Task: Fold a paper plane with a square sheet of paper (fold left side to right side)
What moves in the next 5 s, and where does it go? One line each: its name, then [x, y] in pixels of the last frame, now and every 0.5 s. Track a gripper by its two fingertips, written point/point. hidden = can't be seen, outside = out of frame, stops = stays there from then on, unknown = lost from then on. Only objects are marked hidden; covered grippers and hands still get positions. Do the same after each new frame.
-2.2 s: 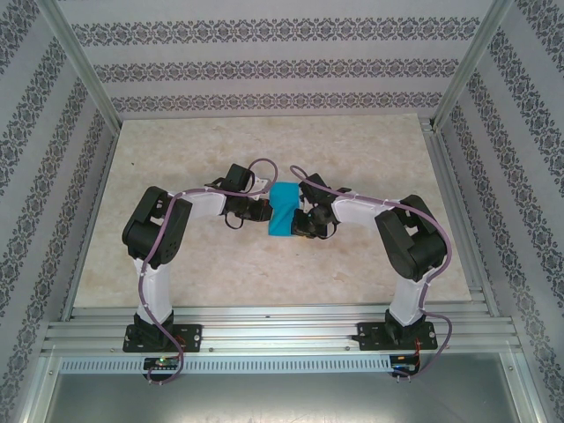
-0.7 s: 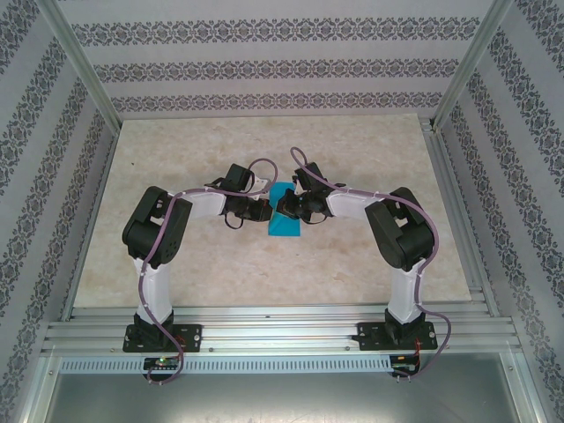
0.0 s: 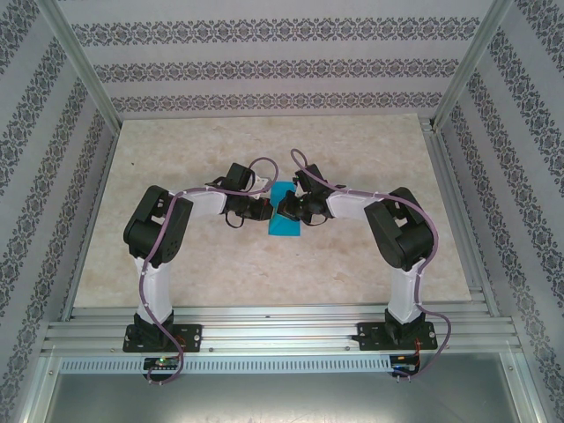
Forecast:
robot's right gripper: [278, 213]/[279, 214] [278, 215]/[279, 216] [279, 216]/[280, 217] [280, 214]/[283, 215] [285, 218]/[287, 220] [288, 226]/[291, 227] [288, 226]/[290, 227] [283, 210]/[285, 211] [282, 215]/[284, 216] stops

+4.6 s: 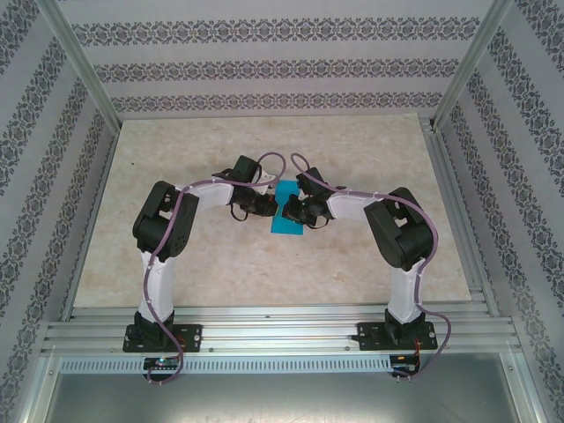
robot's left gripper: [276, 213]/[276, 213] [267, 201]/[272, 202] [276, 216]/[279, 216] [278, 226]/[281, 226] [277, 228]/[280, 228] [278, 229]/[280, 229] [278, 229]/[280, 229] [279, 229]/[281, 229] [279, 229]/[281, 229] [279, 229]/[281, 229] [275, 236]/[278, 237]
robot's right gripper: [284, 217]/[287, 218] [285, 217]/[287, 218] [285, 217]/[287, 218] [285, 217]/[287, 218] [285, 216]/[287, 217] [288, 210]/[289, 211] [282, 219]/[284, 219] [301, 208]/[302, 209] [303, 198]/[305, 199] [287, 213]/[289, 214] [287, 214]/[289, 215]

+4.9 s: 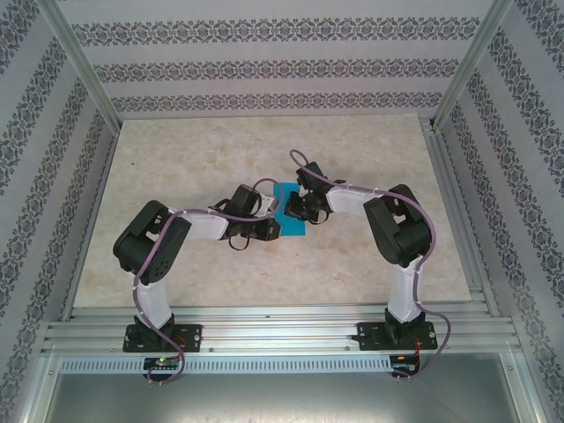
robot's left gripper: [277, 234]/[279, 235] [270, 244]/[271, 244] [283, 229]/[284, 229] [281, 231]/[282, 231] [281, 231]/[282, 231] [281, 231]/[282, 232] [278, 233]/[283, 233] [273, 218]/[278, 218] [274, 209]/[281, 208] [275, 210]/[276, 210] [274, 209]/[275, 209]
robot's right gripper: [287, 214]/[289, 215] [288, 213]/[290, 214] [288, 213]/[290, 214] [287, 208]/[289, 208] [285, 221]/[286, 222] [299, 209]/[301, 210] [312, 201]/[319, 204] [299, 203]/[309, 210] [294, 207]/[304, 214] [292, 208]/[302, 215] [289, 206]/[297, 212]

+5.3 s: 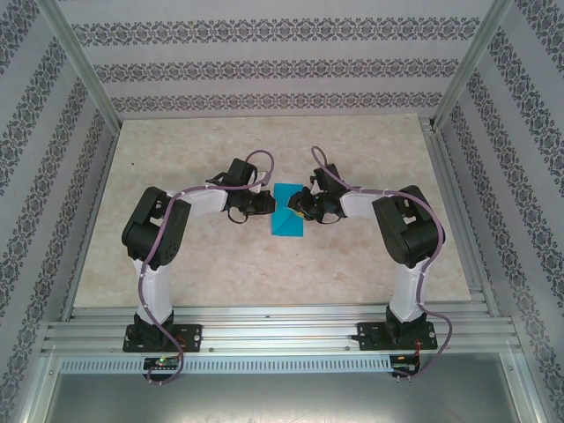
blue paper sheet: [287, 210] [290, 199] [286, 171] [282, 168] [280, 176] [271, 194] [262, 212] [256, 223] [256, 223] [259, 223] [263, 223]
robot's left gripper: [273, 209]/[275, 209] [245, 202]/[260, 197] [258, 192]/[267, 183] [273, 196]/[277, 190] [273, 197]/[273, 196] [255, 212]/[255, 212] [251, 227]/[251, 228] [266, 232]/[282, 239] [223, 225]/[241, 218] [221, 226]/[237, 216] [230, 230]/[243, 221]
robot's right gripper: [288, 207]/[293, 211] [291, 195]/[291, 195] [293, 167]/[293, 167] [288, 167]/[288, 167] [290, 172]/[291, 174] [345, 185]/[358, 191] [364, 206]/[378, 212] [365, 211]/[379, 218] [279, 219]/[292, 221] [255, 210]/[268, 213] [263, 210]/[274, 213]

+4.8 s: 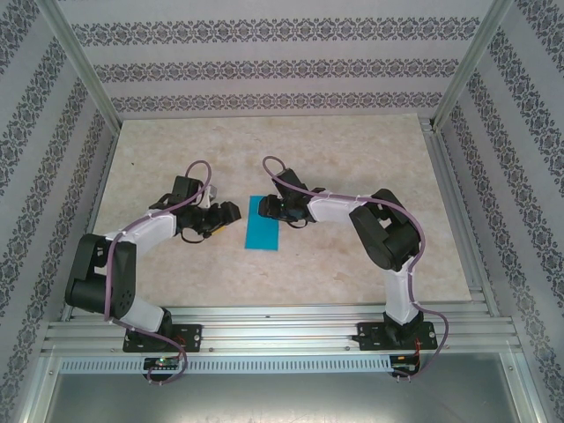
robot's left gripper: [225, 228]/[240, 218] [238, 233]/[249, 225] [249, 229]/[257, 223] [253, 219]/[258, 215] [256, 217]/[257, 217] [257, 221]/[257, 220] [258, 219]/[258, 218] [258, 219]/[258, 218] [250, 219]/[258, 214] [261, 204]/[265, 202] [268, 211]/[271, 210]
robot's right gripper: [262, 211]/[274, 214] [263, 210]/[274, 213] [262, 210]/[274, 212] [263, 210]/[274, 213] [267, 208]/[281, 209] [246, 250]/[263, 241] [246, 251]/[258, 240] [254, 244]/[255, 244] [259, 244]/[259, 244] [261, 242]/[261, 242] [265, 241]/[265, 241]

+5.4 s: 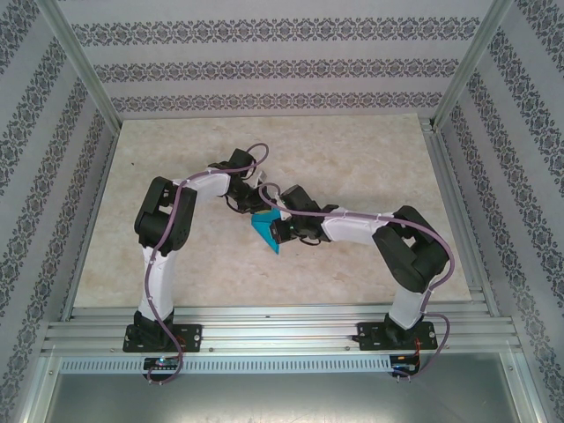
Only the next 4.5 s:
robot's left gripper: [269, 212]/[271, 211] [270, 212]/[272, 211] [270, 212]/[272, 211] [270, 212]/[272, 211] [270, 212]/[272, 211] [270, 212]/[272, 211] [270, 212]/[272, 211] [270, 212]/[272, 211] [268, 210]/[275, 208] [256, 209]/[258, 208]

